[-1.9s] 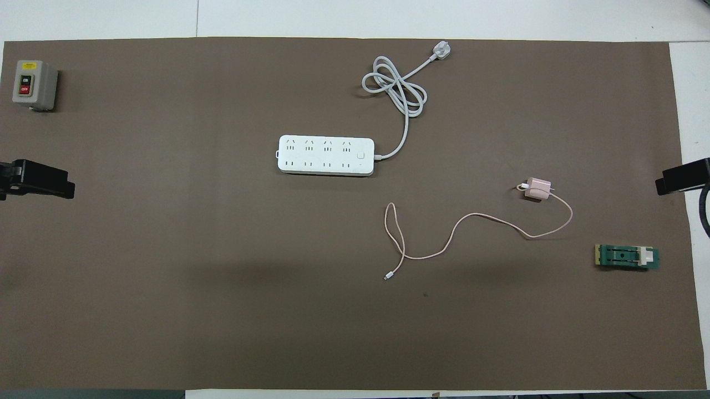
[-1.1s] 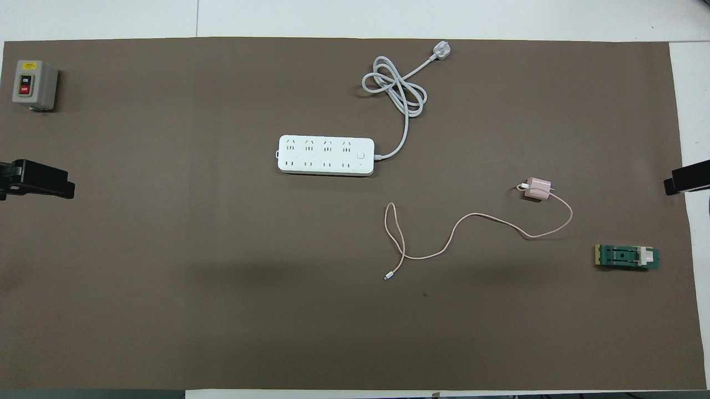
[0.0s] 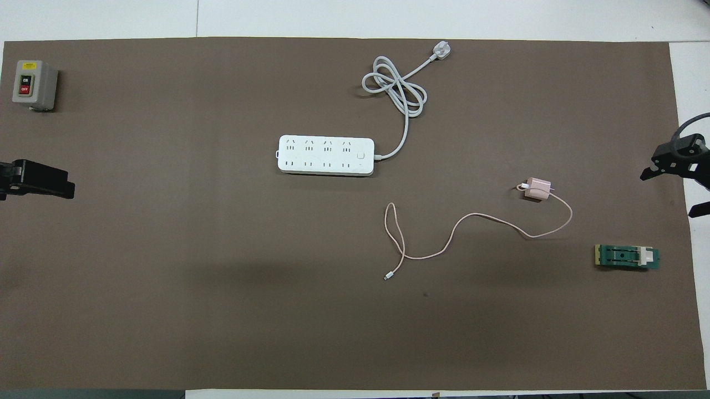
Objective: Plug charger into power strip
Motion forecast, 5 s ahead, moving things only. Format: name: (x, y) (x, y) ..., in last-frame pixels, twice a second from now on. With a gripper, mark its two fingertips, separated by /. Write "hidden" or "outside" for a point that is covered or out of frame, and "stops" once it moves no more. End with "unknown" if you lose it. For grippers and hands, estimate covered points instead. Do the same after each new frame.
pink charger with cable: (538, 188) (538, 188) (538, 188) (538, 188) (538, 188) (538, 188) (538, 188) (537, 190) (532, 192) (524, 183) (501, 172)
robot's left gripper: (66, 191)/(1, 193) (66, 191)/(1, 193) (66, 191)/(1, 193) (66, 191)/(1, 193) (66, 191)/(1, 193) (66, 191)/(1, 193) (65, 191)/outside (64, 191)/outside (68, 195)/(4, 196) (120, 195)/(72, 200) (182, 189)/(159, 198)
robot's right gripper: (694, 208)/(647, 175) (643, 197)/(616, 155) (608, 184)/(595, 140) (576, 196)/(566, 156) (559, 200)/(553, 161) (550, 210)/(544, 172) (546, 216)/(541, 179) (543, 209)/(540, 179) (540, 203)/(538, 184) (533, 192)/(530, 172) (515, 185)/(511, 163)

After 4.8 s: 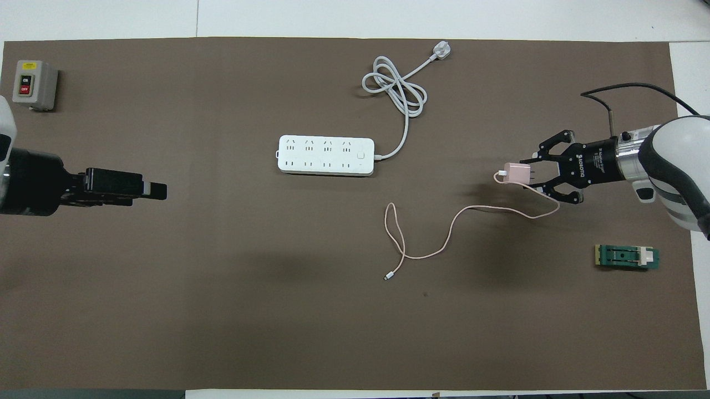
pink charger with cable: (517, 173) (468, 171) (418, 171) (365, 176) (342, 167) (334, 158) (326, 164) stops
robot's left gripper: (163, 191)/(130, 198) (211, 175)/(201, 187) (255, 160)/(256, 175) (290, 155)/(293, 168) (311, 151)/(315, 164) (314, 150)/(317, 164) (321, 149)/(323, 163) (321, 145)/(323, 159) (320, 146)/(321, 157) (323, 149)/(323, 158) (326, 153)/(327, 161)
robot's right gripper: (524, 184)/(521, 163) (488, 182)/(483, 159) (432, 183)/(426, 159) (370, 194)/(364, 169) (356, 178)/(351, 153) (352, 169)/(347, 144) (340, 177)/(334, 151) stops

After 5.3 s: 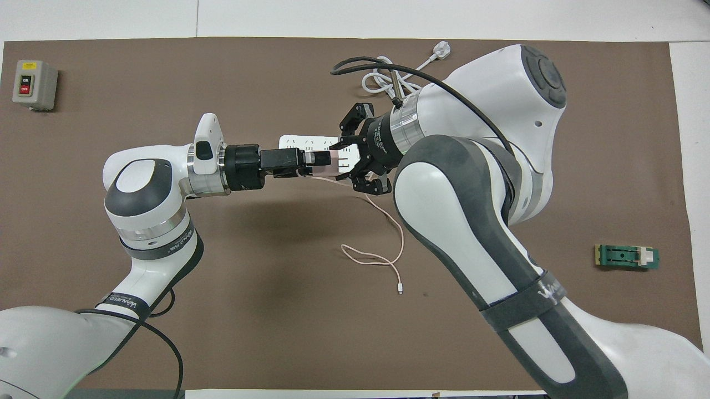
pink charger with cable: (325, 164) (326, 162) (326, 161) (326, 161) (327, 160) (330, 162) (325, 157) (307, 143) (245, 151) (179, 161) (143, 153)
robot's left gripper: (328, 156)/(328, 164) (328, 162)/(328, 168) (329, 162)/(329, 168) (331, 161)/(331, 167) (336, 161)/(336, 163) (339, 164)/(339, 166) (334, 160)/(334, 162) (320, 143)/(318, 147) (252, 157)/(246, 161) (181, 167)/(169, 167) (147, 156)/(132, 158)
robot's right gripper: (341, 175)/(335, 150) (342, 174)/(337, 148) (342, 174)/(337, 148) (342, 173)/(337, 148) (343, 173)/(338, 148) (345, 179)/(338, 136) (369, 167)/(362, 116) (428, 150)/(421, 95) (532, 158)/(507, 105) (623, 159)/(571, 134) (689, 160)/(628, 159)

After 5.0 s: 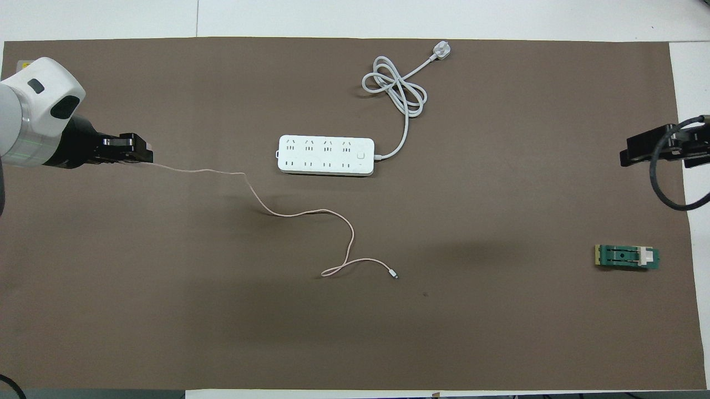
pink charger with cable: (143, 153) (139, 149) (157, 145) (217, 143) (260, 139) hidden hidden hidden hidden hidden hidden
robot's left gripper: (147, 157)/(132, 158) (148, 155)/(133, 161) (150, 134)/(140, 147) (224, 136)/(220, 152) (264, 120)/(264, 135) (265, 118)/(265, 132) (275, 138)/(274, 151) (285, 145)/(284, 158) (287, 154)/(287, 167) (286, 151)/(286, 164) (287, 149)/(287, 161)
robot's right gripper: (687, 158)/(626, 157) outside/(647, 189) outside/(652, 193) outside/(661, 194) stops

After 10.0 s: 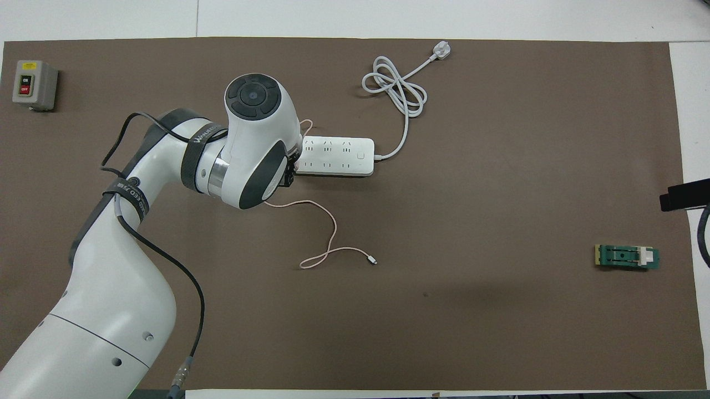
robot's left gripper: (291, 157)/(290, 170) (290, 157)/(289, 170) (290, 157)/(289, 170) (290, 157)/(289, 170) (289, 156)/(288, 169) (290, 157)/(289, 169) (290, 157)/(289, 169) (291, 157)/(289, 169) (291, 157)/(289, 169) (289, 154)/(286, 173) (278, 133)/(271, 172)

